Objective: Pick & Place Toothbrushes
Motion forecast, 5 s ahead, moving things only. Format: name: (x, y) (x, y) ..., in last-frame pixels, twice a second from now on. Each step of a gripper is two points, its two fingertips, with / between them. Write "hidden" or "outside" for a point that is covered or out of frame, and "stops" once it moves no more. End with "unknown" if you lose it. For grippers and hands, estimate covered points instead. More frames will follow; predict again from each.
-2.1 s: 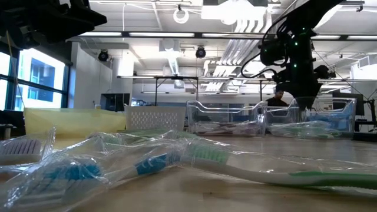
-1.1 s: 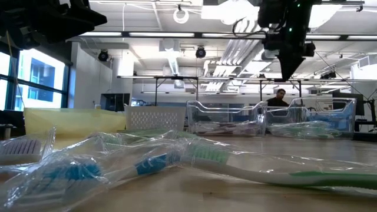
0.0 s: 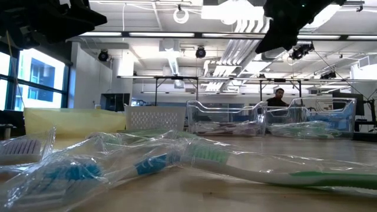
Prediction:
robot's left gripper: (106, 19)/(93, 25) (106, 18)/(94, 24) (107, 15)/(95, 21) (108, 0)/(99, 7) outside outside (114, 18)/(108, 18) (122, 50)/(117, 50) (128, 75)/(123, 76) (118, 102)/(111, 102) (113, 120)/(107, 121)
robot's right gripper: (256, 53)/(256, 53) (259, 46)/(259, 47) (262, 49)/(262, 49) (268, 40)/(268, 40) (276, 26)/(276, 26) (276, 33)/(276, 33) (277, 34)/(277, 35) (277, 37)/(277, 37) (277, 46)/(276, 46) (278, 53)/(278, 53) (278, 53)/(278, 53)

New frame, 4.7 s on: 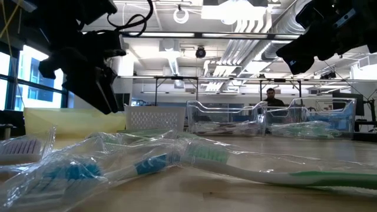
wrapped green toothbrush: (145, 138) (145, 138) (145, 138) (146, 137) (156, 130) (179, 108) (208, 68) (222, 36) (225, 23) stops
robot's left gripper: (116, 111)/(108, 112) (109, 129)/(103, 132) (112, 145)/(107, 148) (115, 144)/(113, 145) (128, 136)/(128, 136) (154, 121)/(154, 121) (188, 84)/(188, 84) (209, 46)/(209, 46) (213, 37)/(213, 37) stops
robot's right gripper: (278, 53)/(278, 53) (278, 53)/(278, 53) (279, 55)/(279, 55) (278, 62)/(278, 62) (280, 60)/(280, 60) (281, 59)/(281, 60) (275, 47)/(275, 47) (263, 20)/(263, 21) (258, 10)/(255, 20) (237, 15)/(237, 24) (229, 11)/(228, 18)

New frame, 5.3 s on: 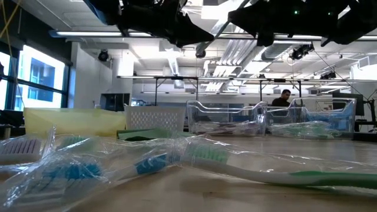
wrapped green toothbrush: (226, 24) (226, 25) (227, 31) (243, 56) (266, 73) (289, 89) (295, 104) (293, 121) (290, 128) stops
robot's left gripper: (212, 39)/(212, 39) (212, 40)/(212, 40) (211, 42)/(211, 41) (195, 38)/(196, 38) (193, 40)/(193, 40) (192, 43)/(192, 43) (192, 43)/(192, 43) (191, 46)/(191, 45) stops
robot's right gripper: (228, 15)/(228, 17) (228, 18)/(228, 20) (228, 24)/(228, 26) (243, 43)/(244, 44) (277, 54)/(279, 54) (294, 77)/(297, 77) (290, 92)/(292, 92) (292, 104)/(299, 105) (284, 92)/(295, 96) (266, 55)/(267, 58) (259, 41)/(259, 41)

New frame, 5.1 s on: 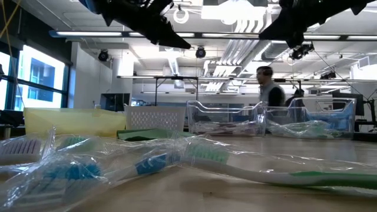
robot's left gripper: (190, 47)/(190, 47) (183, 42)/(183, 42) (179, 34)/(179, 34) (165, 27)/(165, 27) (165, 27)/(165, 27) (165, 31)/(165, 31) (165, 33)/(165, 33) (165, 33)/(165, 33) (165, 28)/(165, 28) (163, 24)/(163, 24) (162, 30)/(162, 30)
robot's right gripper: (259, 38)/(259, 38) (263, 30)/(263, 31) (267, 38)/(267, 38) (267, 35)/(267, 35) (267, 37)/(266, 38) (267, 37)/(266, 38) (267, 37)/(266, 38) (267, 37)/(266, 38) (267, 38)/(266, 38) (268, 36)/(268, 36) (269, 34)/(269, 34)

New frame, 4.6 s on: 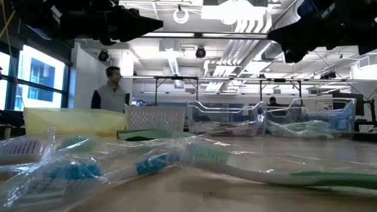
wrapped green toothbrush: (131, 146) (131, 146) (131, 146) (131, 146) (131, 146) (131, 146) (131, 146) (132, 146) (145, 146) (152, 145) (153, 145)
robot's left gripper: (163, 24)/(163, 24) (162, 31)/(162, 31) (170, 22)/(170, 22) (160, 25)/(160, 25) (156, 58)/(156, 58) (136, 73)/(136, 73) (136, 106)/(136, 95) (127, 148)/(130, 140) (129, 154)/(133, 149) (163, 115)/(167, 105) (132, 130)/(135, 126)
robot's right gripper: (269, 35)/(269, 35) (269, 34)/(269, 34) (269, 34)/(269, 35) (270, 36)/(269, 36) (270, 44)/(270, 44) (271, 51)/(271, 51) (272, 58)/(272, 58) (273, 62)/(273, 62) stops

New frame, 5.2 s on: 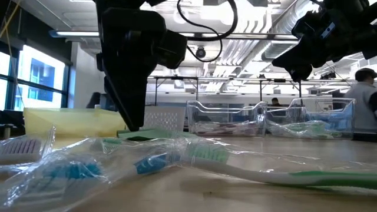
wrapped green toothbrush: (153, 145) (153, 145) (153, 145) (153, 145) (154, 145) (154, 145) (154, 145) (181, 120) (207, 97) (223, 83) (232, 72)
robot's left gripper: (132, 130)/(135, 126) (137, 149)/(141, 148) (138, 157)/(142, 157) (138, 158)/(141, 158) (143, 157)/(143, 157) (144, 156)/(144, 156) (143, 156)/(144, 156) (163, 138)/(163, 139) (193, 101)/(193, 101) (216, 88)/(216, 88) (224, 79)/(224, 79)
robot's right gripper: (273, 63)/(273, 63) (273, 63)/(273, 63) (273, 63)/(273, 63) (274, 63)/(273, 63) (274, 63)/(274, 63) (274, 63)/(273, 63) (277, 70)/(277, 70) (276, 68)/(276, 68) (279, 55)/(279, 55) (279, 40)/(279, 40) (280, 35)/(279, 35)

